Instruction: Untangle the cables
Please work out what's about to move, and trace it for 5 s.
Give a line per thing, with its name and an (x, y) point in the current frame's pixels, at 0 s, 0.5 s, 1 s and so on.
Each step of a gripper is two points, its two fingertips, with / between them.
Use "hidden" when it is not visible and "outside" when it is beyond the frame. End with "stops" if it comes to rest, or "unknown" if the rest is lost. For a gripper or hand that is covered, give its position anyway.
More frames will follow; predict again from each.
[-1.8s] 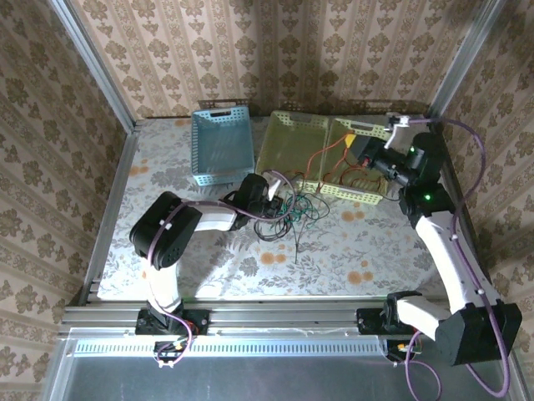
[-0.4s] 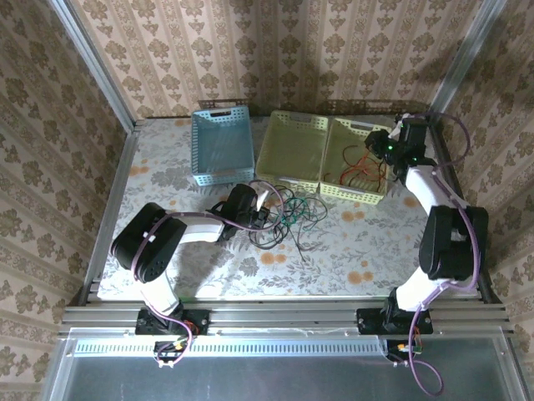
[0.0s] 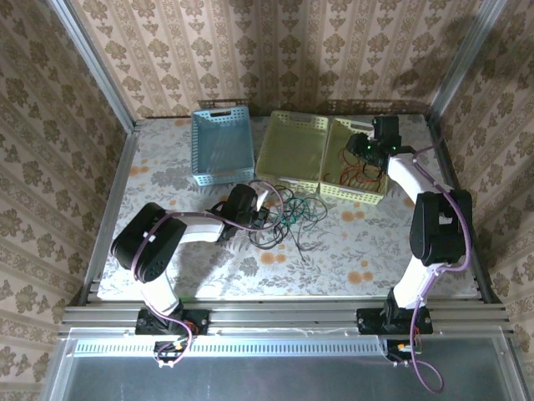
black cable: (276, 224) (274, 224) (273, 224) (272, 223) (272, 223) (263, 215) (251, 167) (243, 134) (263, 148) (283, 162) (286, 158)
robot's left gripper: (265, 210)/(266, 211) (263, 209)/(264, 209) (263, 206)/(264, 207) (257, 203)/(267, 207) (254, 212)/(266, 221) (256, 219)/(256, 219) (238, 151)/(239, 151) (226, 103)/(227, 103) (256, 80)/(257, 81) (272, 138)/(290, 146) (273, 183)/(290, 196)
robot's right gripper: (352, 144)/(361, 150) (316, 182)/(327, 182) (279, 221)/(288, 216) (282, 214)/(285, 213) (293, 207)/(295, 207) (297, 205)/(298, 205) (305, 203)/(307, 203) (310, 199)/(311, 200) (312, 197)/(314, 197) (314, 196)/(316, 196) (317, 197)/(319, 197)

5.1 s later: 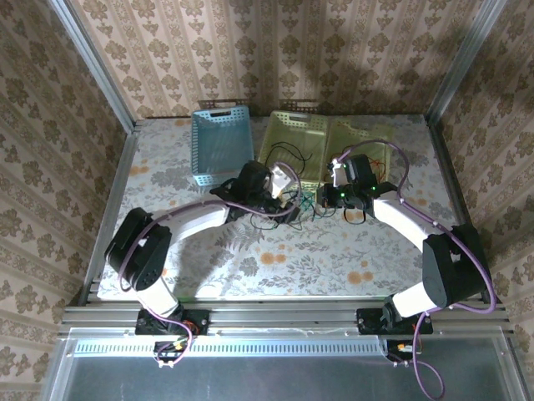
black cable: (275, 212) (275, 212) (278, 200) (269, 162) (254, 142) (252, 142) (267, 147) (283, 153) stops
black cable: (305, 207) (305, 207) (303, 202) (296, 191) (291, 190) (297, 200) (301, 205) (304, 210) stops
green cable bundle: (304, 206) (305, 206) (304, 203) (299, 196) (296, 195) (302, 202) (305, 204) (309, 207) stops
robot's left gripper: (281, 194)/(297, 209) (295, 209)/(299, 213) (296, 177)/(297, 177) (269, 126)/(269, 127) (234, 99)/(234, 99) (220, 97)/(220, 98) (253, 59)/(254, 60) (283, 108)/(289, 108) (264, 131)/(284, 138) (267, 184)/(285, 193) (270, 193)/(287, 199)
robot's right gripper: (318, 197)/(319, 197) (318, 198)/(320, 198) (323, 199)/(324, 199) (324, 199)/(326, 199) (327, 200)/(328, 201) stops

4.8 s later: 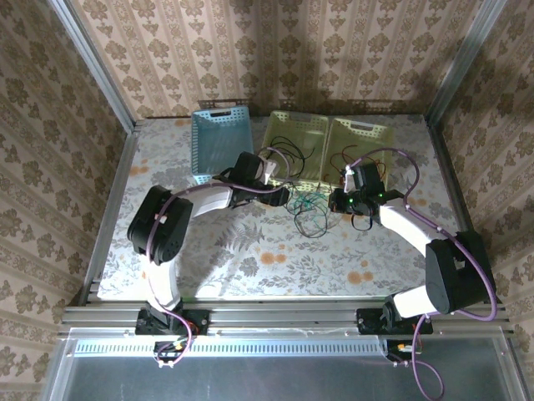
black cable: (305, 211) (305, 211) (300, 209) (274, 185) (228, 162) (200, 135) (254, 137) (274, 153) (276, 157) stops
green cable bundle: (310, 207) (310, 207) (313, 208) (317, 206) stops
robot's left gripper: (269, 190)/(286, 196) (276, 192)/(290, 198) (279, 198)/(279, 198) (254, 166)/(254, 166) (171, 121)/(172, 121) (185, 86)/(186, 85) (254, 70)/(254, 70) (290, 128)/(291, 128) (269, 127)/(289, 127) (249, 147)/(274, 150) (258, 155)/(281, 158)
robot's right gripper: (330, 202)/(332, 202) (330, 202)/(332, 202) (332, 203)/(334, 203) (349, 208)/(350, 208) (356, 212)/(357, 212) (355, 208)/(356, 208) (353, 203)/(354, 204) (352, 202)/(354, 202) (352, 202)/(353, 202) stops

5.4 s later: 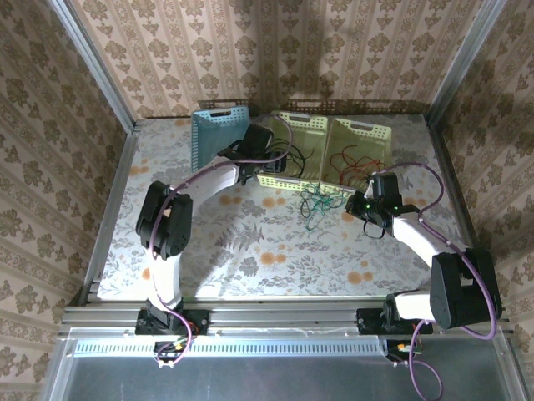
robot's left gripper: (256, 158)/(279, 160) (228, 157)/(248, 154) (233, 152)/(251, 149) (240, 155)/(256, 152) (244, 158)/(260, 155) (245, 160)/(259, 157) (252, 157)/(258, 155) (253, 155)/(257, 154) (252, 154)/(259, 153) (253, 148)/(259, 147) (254, 148)/(261, 147)

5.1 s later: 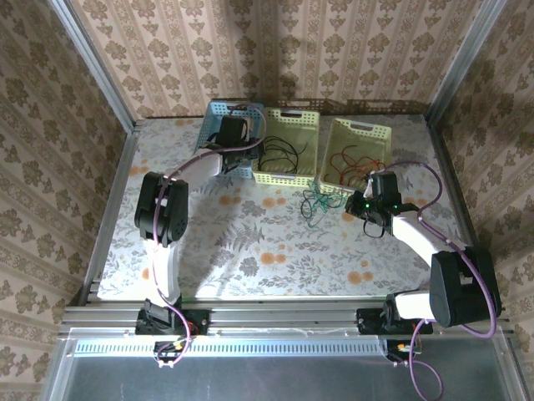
robot's left gripper: (254, 149)/(261, 148) (253, 159)/(267, 159) (255, 158)/(270, 158) (257, 163)/(273, 164) (259, 162)/(277, 164) (263, 164)/(281, 167) (263, 143)/(284, 144) (225, 159)/(249, 151) (204, 157)/(231, 146) (201, 167)/(229, 156) (197, 168)/(224, 156)
robot's right gripper: (348, 204)/(349, 204) (348, 204)/(349, 204) (348, 204)/(349, 204) (348, 204)/(349, 204) (348, 204)/(349, 204) (349, 203)/(350, 204) (346, 205)/(347, 205) (332, 193)/(344, 195) (295, 161)/(308, 161) (261, 167)/(270, 168) (256, 162)/(264, 163)

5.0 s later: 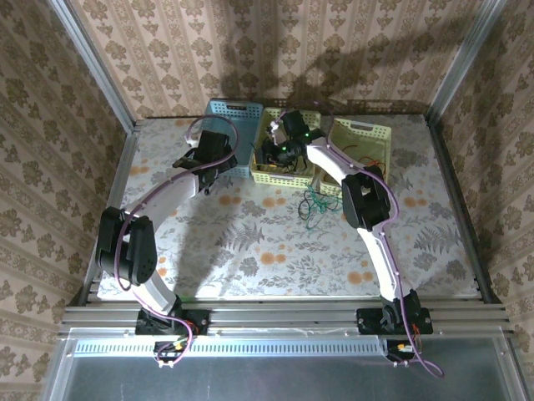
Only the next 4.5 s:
green cable bundle: (319, 206) (319, 206) (319, 206) (319, 206) (319, 206) (319, 206) (319, 207) (318, 210) (317, 214) (314, 218)
robot's left gripper: (197, 167)/(224, 156) (197, 170)/(225, 159) (198, 168)/(226, 157) (200, 169)/(228, 159) (218, 165)/(247, 160) (261, 165)/(287, 172) (292, 190)/(310, 200) (298, 193)/(311, 202) (306, 202)/(306, 203) (304, 199)/(305, 200)
robot's right gripper: (256, 162)/(264, 163) (256, 161)/(263, 163) (257, 159)/(259, 159) (270, 152)/(270, 152) (287, 142)/(294, 145) (313, 155)/(325, 158) (330, 193)/(343, 195) (331, 192)/(343, 194) (332, 197)/(344, 199) (325, 215)/(337, 216)

